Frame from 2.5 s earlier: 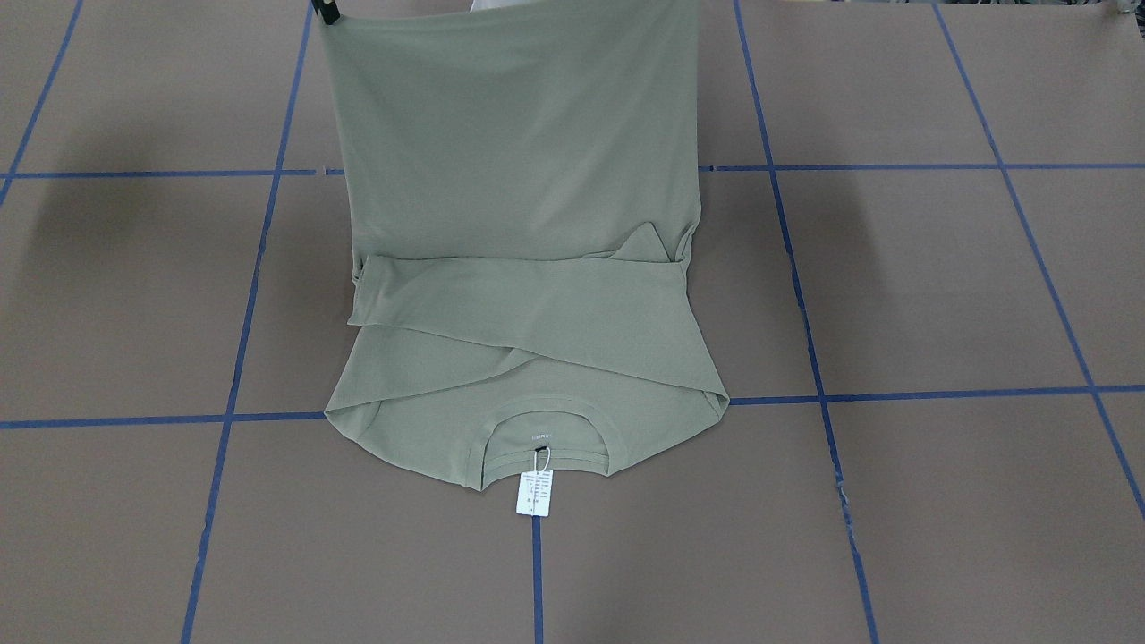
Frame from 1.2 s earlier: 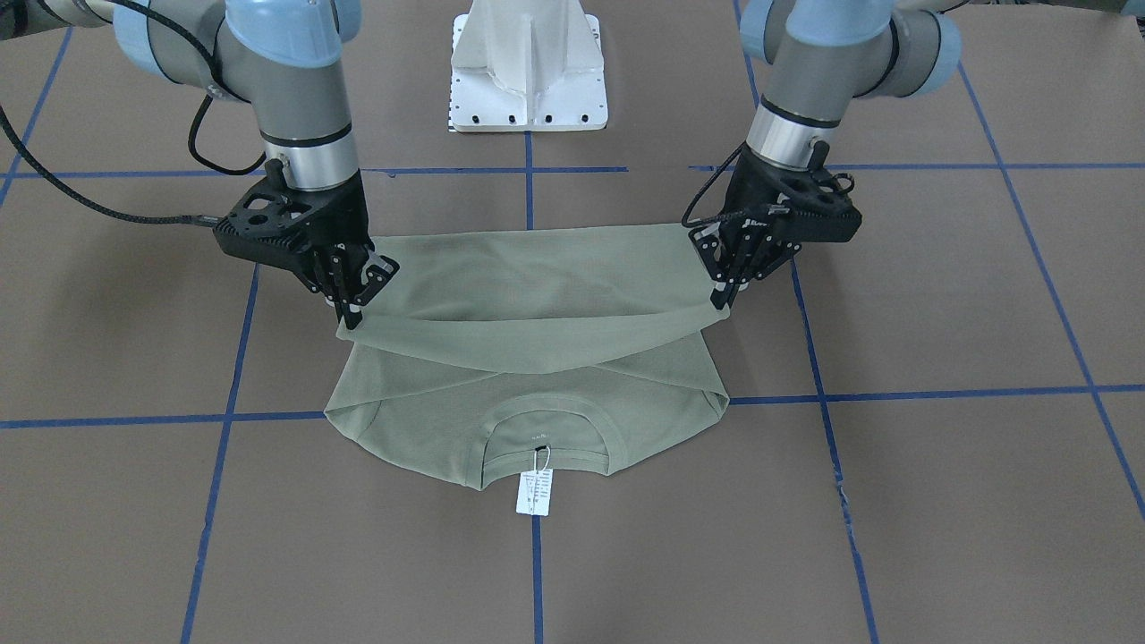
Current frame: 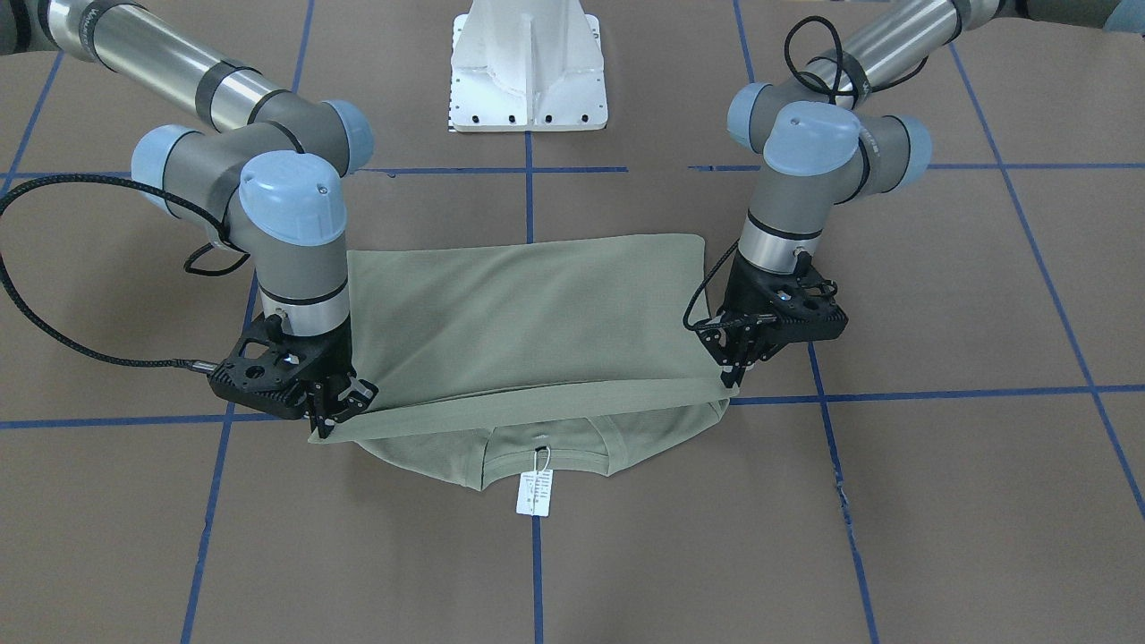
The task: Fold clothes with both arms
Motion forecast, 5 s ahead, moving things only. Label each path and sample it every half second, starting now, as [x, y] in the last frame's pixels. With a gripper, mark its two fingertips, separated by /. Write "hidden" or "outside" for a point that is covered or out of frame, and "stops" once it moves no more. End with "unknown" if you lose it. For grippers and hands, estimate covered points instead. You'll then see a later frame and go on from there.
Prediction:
green shirt with white tag: [531, 352] [531, 354] [531, 356] [531, 356] [531, 356] [531, 356] [531, 356] [531, 356] [543, 359] [596, 373] [633, 393]
robot's left gripper: [730, 384]/[729, 384] [738, 393]/[736, 394] [747, 411]/[745, 412] [764, 405]/[716, 402] [768, 345]/[706, 333] [732, 284]/[686, 276] [704, 265]/[669, 262] [696, 264]/[671, 262] [691, 260]/[690, 260] [774, 309]/[773, 308] [849, 479]/[848, 479]
robot's right gripper: [325, 432]/[322, 431] [320, 435]/[317, 434] [325, 433]/[323, 432] [341, 435]/[297, 425] [335, 421]/[258, 413] stops

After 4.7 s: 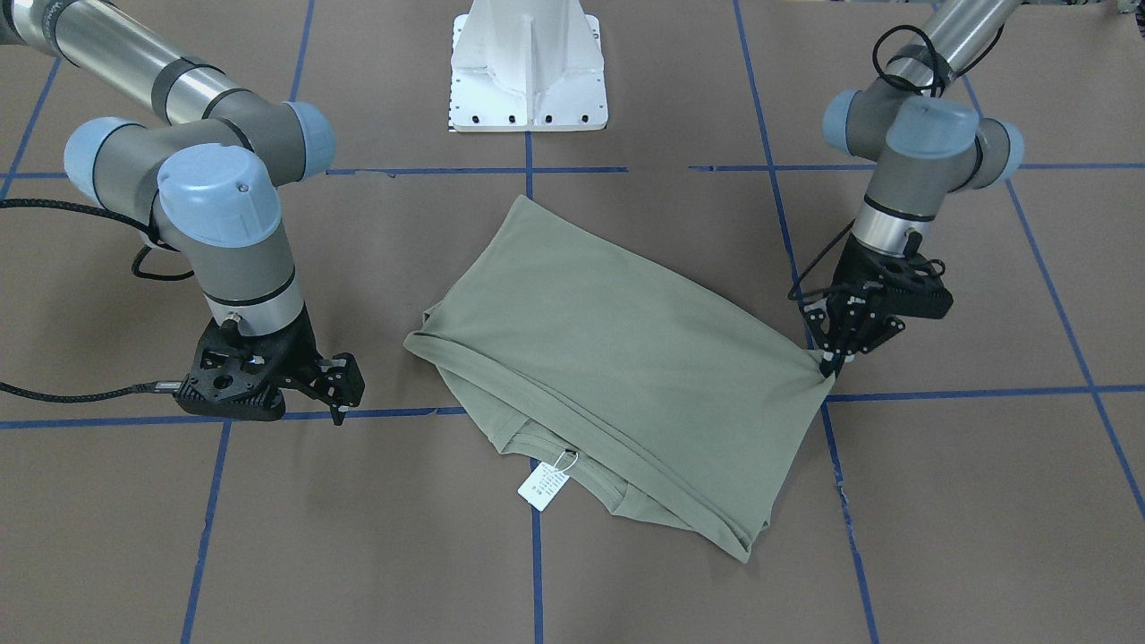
green shirt with white tag: [619, 379] [645, 404] [671, 430] [696, 455] [698, 456] [698, 456] [698, 456] [692, 454] [590, 409] [550, 390] [540, 385]
robot's left gripper: [825, 374]/[824, 373] [865, 539]/[864, 539] [905, 564]/[865, 558] [913, 520]/[836, 501] [909, 517]/[832, 498] [908, 516]/[831, 497] [908, 514]/[832, 496] [904, 513]/[829, 494] [901, 512]/[826, 494] stops
robot's right gripper: [338, 419]/[261, 411] [346, 414]/[269, 408] [403, 411]/[330, 407] [527, 428]/[477, 419] [559, 432]/[516, 426] [551, 432]/[515, 427] [538, 433]/[532, 432] [523, 409]/[522, 409] [454, 328]/[453, 328] [402, 286]/[399, 286] [450, 264]/[405, 265]

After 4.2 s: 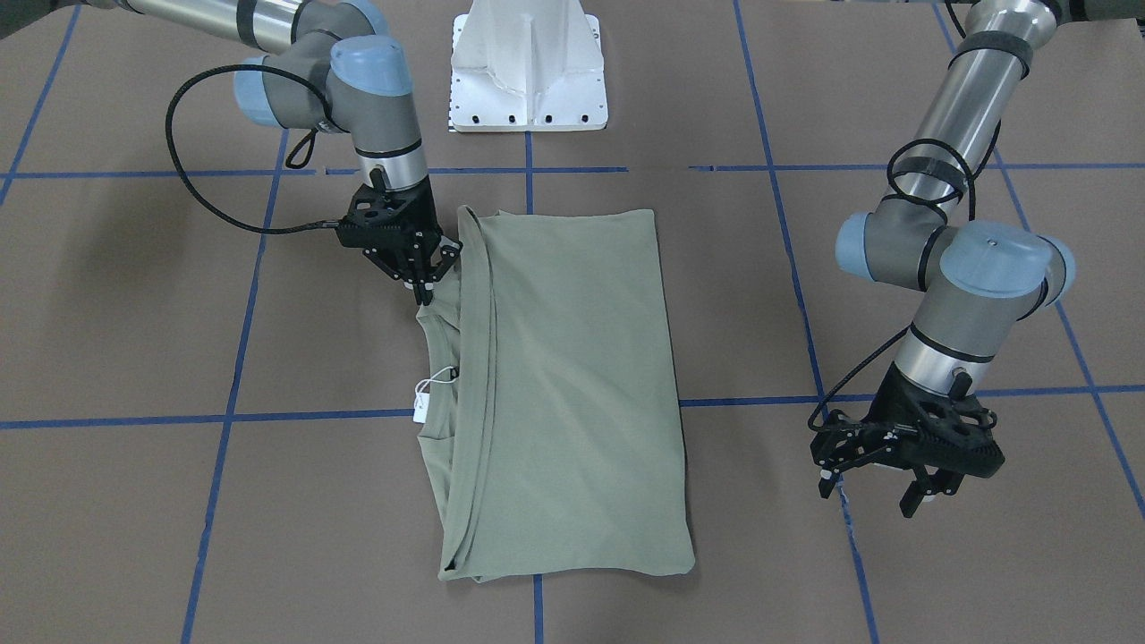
green shirt with white tag: [556, 394] [546, 389] [536, 384] [531, 381] [531, 381] [531, 381] [530, 379] stops
robot's left gripper: [900, 512]/[824, 493] [896, 510]/[821, 492] [895, 510]/[820, 492] [889, 508]/[815, 489] [874, 502]/[802, 483] [871, 500]/[800, 481] [871, 495]/[801, 475] [864, 490]/[794, 471] [862, 489]/[793, 470] [859, 488]/[790, 468] [807, 437]/[745, 420]
robot's right gripper: [428, 306]/[427, 305] [413, 281]/[393, 281] [468, 249]/[409, 252] [474, 216]/[416, 225] [472, 208]/[426, 216] [454, 216]/[442, 218] [447, 218]/[445, 218] [431, 213]/[430, 213] [435, 193]/[431, 193] [462, 196]/[412, 195] [477, 199]/[422, 205]

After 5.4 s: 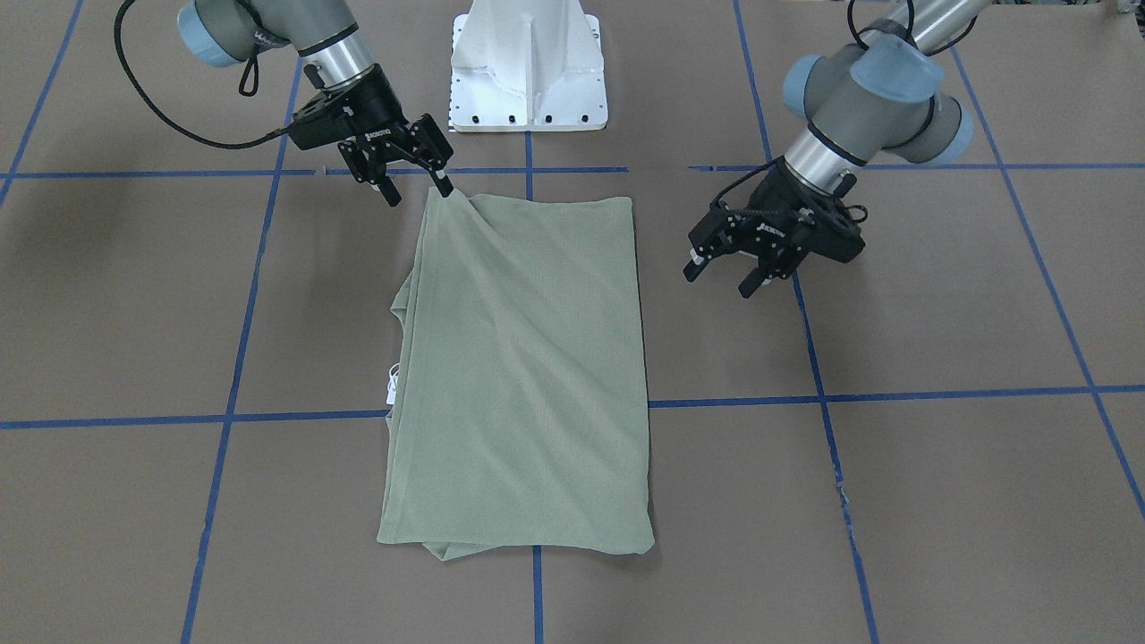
robot's left gripper: [741, 301]/[690, 285] [690, 221]/[653, 218] [650, 215]/[617, 217] [637, 207]/[605, 209] [631, 204]/[598, 206] [621, 206]/[591, 208] [607, 210]/[603, 211] stops
robot's right gripper: [449, 197]/[401, 206] [429, 205]/[385, 210] [427, 207]/[384, 212] [425, 209]/[382, 214] [425, 209]/[382, 214] [425, 209]/[382, 214] [430, 212]/[388, 214] [475, 216]/[432, 204] [479, 223]/[436, 209] [479, 226]/[437, 212] [484, 225]/[446, 213]

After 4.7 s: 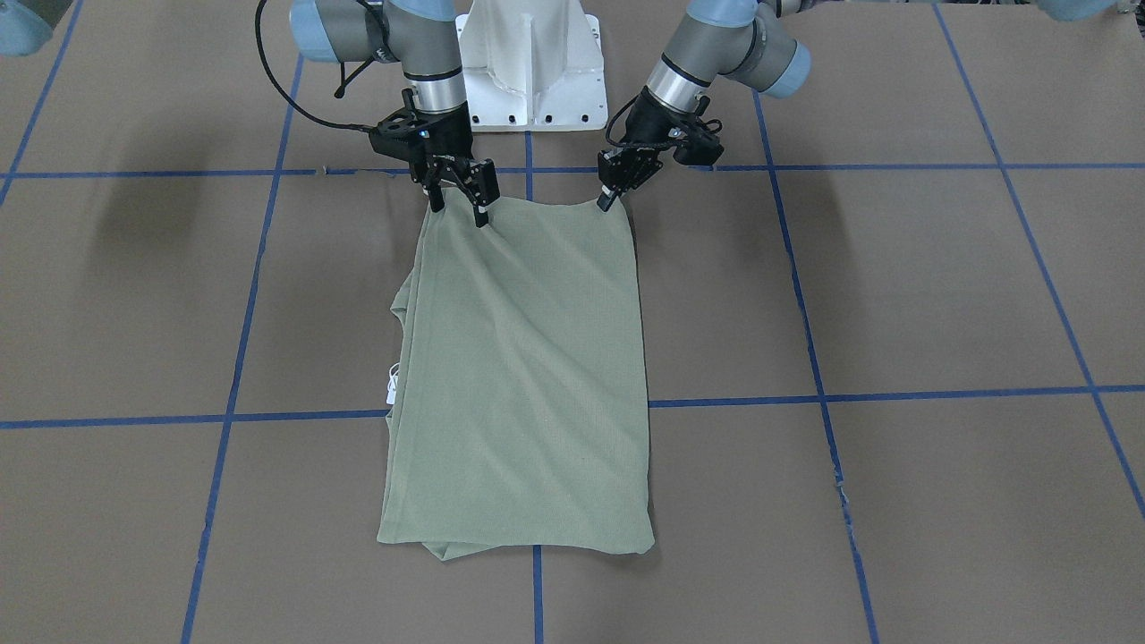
green shirt with white tag: [522, 376] [522, 372] [522, 368] [524, 353] [526, 324] [529, 296] stops
robot's left gripper: [603, 209]/[601, 209] [603, 209]/[602, 209] [601, 206]/[600, 206] [596, 109]/[595, 108] [608, 53]/[606, 53] [602, 171]/[600, 171] [625, 238]/[623, 238] [629, 289]/[627, 290] [635, 309]/[631, 309] [668, 306]/[613, 303] [673, 304]/[609, 298]
robot's right gripper: [481, 226]/[440, 212] [482, 225]/[454, 216] [472, 220]/[469, 219] [459, 150]/[456, 149] [445, 105]/[442, 104] [464, 197]/[460, 196] [457, 252]/[453, 251] [471, 285]/[468, 284] [459, 326]/[446, 322] [498, 318]/[445, 306] [523, 268]/[463, 262]

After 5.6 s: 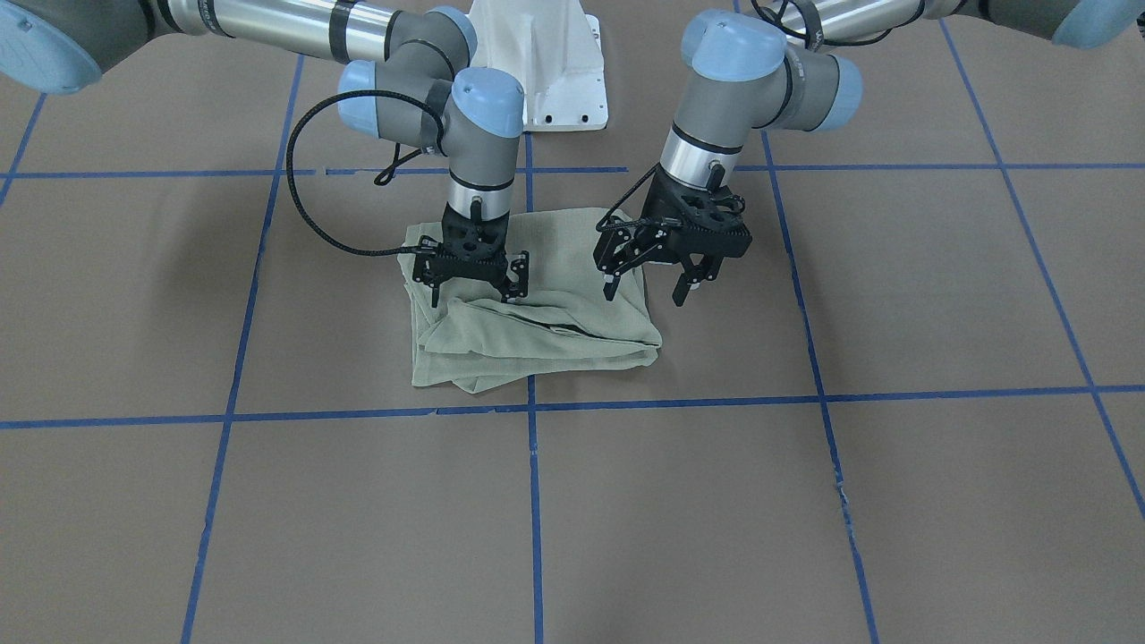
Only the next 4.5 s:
robot's left gripper: [674, 303]/[610, 298] [674, 303]/[611, 297] [674, 303]/[611, 297] [673, 303]/[610, 297] [674, 305]/[611, 301] [672, 305]/[611, 301] [675, 307]/[613, 304] [682, 318]/[621, 317] [677, 335]/[619, 336] [671, 345]/[613, 346]
robot's right gripper: [497, 316]/[436, 307] [413, 414]/[343, 403] [456, 406]/[386, 398] [506, 371]/[448, 360] [491, 373]/[456, 366] [468, 378]/[464, 377] [441, 394]/[441, 394] [450, 402]/[421, 396] [459, 394]/[386, 388] [447, 395]/[372, 391]

